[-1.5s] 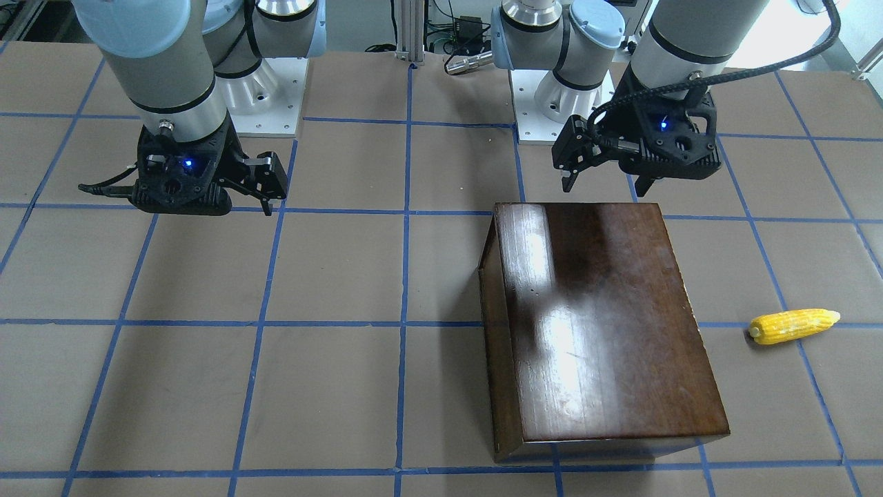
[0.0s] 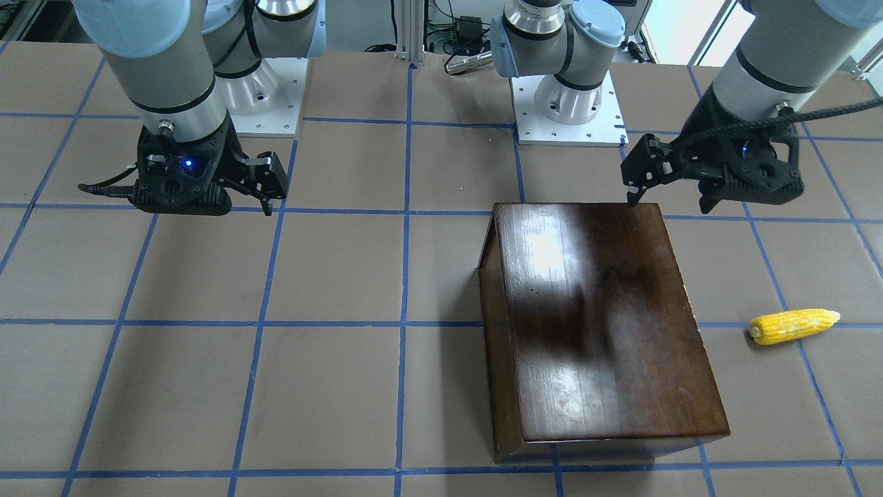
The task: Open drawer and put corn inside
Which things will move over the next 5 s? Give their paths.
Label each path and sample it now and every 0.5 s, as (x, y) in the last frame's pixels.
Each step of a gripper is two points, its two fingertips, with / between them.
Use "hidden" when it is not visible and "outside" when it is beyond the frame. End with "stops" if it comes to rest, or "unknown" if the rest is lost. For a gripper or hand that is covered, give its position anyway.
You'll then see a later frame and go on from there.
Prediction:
robot's left gripper: (699, 211)/(633, 204) (751, 237)/(691, 228) (776, 272)/(721, 260) (770, 294)/(721, 282) (759, 302)/(713, 290) (748, 309)/(705, 296) (725, 315)/(688, 306) (719, 314)/(683, 311) (715, 318)/(680, 314) (716, 322)/(679, 313) (722, 328)/(684, 317)

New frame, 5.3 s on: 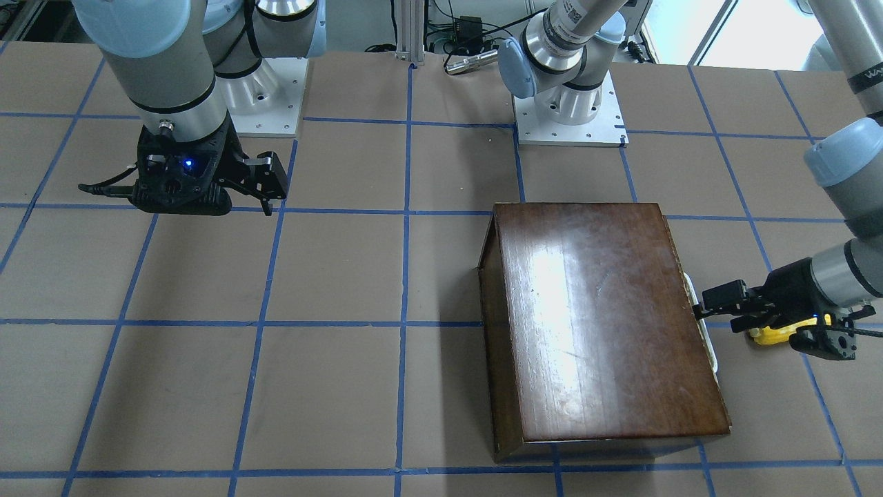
wooden drawer with white handle: (668, 323) (675, 323) (689, 323) (702, 323) (714, 323) (719, 323) stops
robot's left gripper: (731, 326)/(692, 315) (735, 325)/(695, 315) (748, 324)/(709, 316) (761, 321)/(721, 316) (779, 314)/(741, 311) (792, 309)/(753, 307) (808, 304)/(766, 303) (845, 298)/(796, 290) (856, 307)/(805, 288) (835, 324)/(793, 289) (817, 343)/(784, 301)

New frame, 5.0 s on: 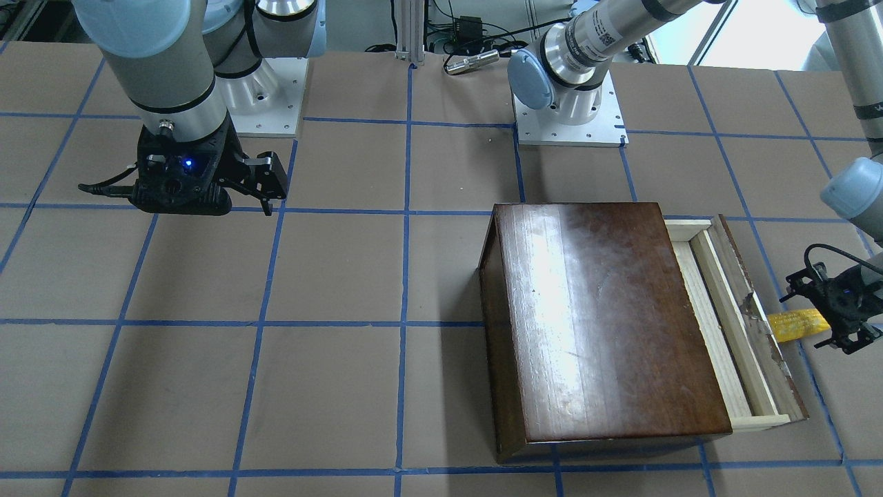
yellow corn cob: (793, 326) (793, 326) (793, 327) (808, 325) (837, 319) (862, 312) (846, 298) (800, 289) (767, 288) (746, 289) (725, 292)
robot's left gripper: (816, 343)/(784, 301) (809, 343)/(779, 303) (802, 338)/(784, 314) (806, 333)/(797, 322) (844, 328)/(832, 317) (880, 304)/(866, 295) (862, 290)/(845, 284) (805, 287)/(788, 284) (765, 284)/(751, 285) (733, 285)/(720, 287) (729, 290)/(714, 292)

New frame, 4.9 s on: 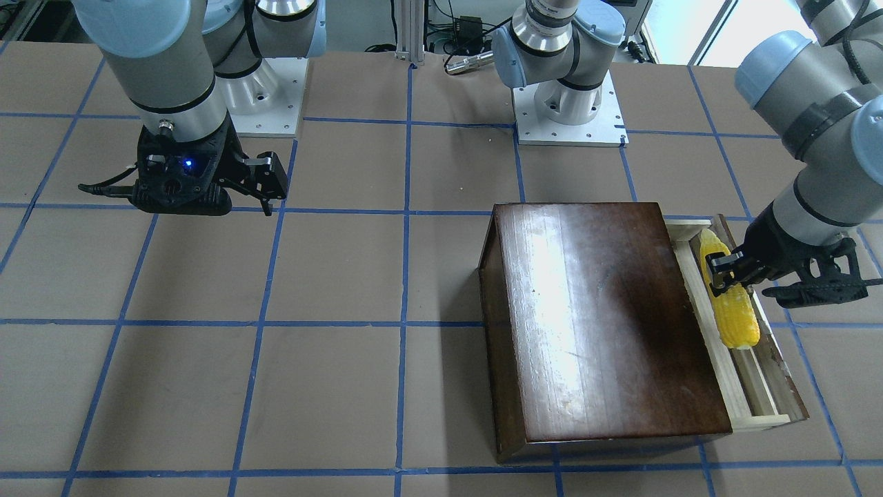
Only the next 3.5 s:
yellow corn cob: (728, 290) (711, 303) (705, 294) stops
robot's left gripper: (729, 289)/(715, 291) (748, 286)/(707, 292) (766, 261)/(705, 269) (704, 214)/(638, 220) (628, 178)/(560, 177) (631, 170)/(559, 165) (650, 181)/(581, 180) (654, 184)/(587, 184)

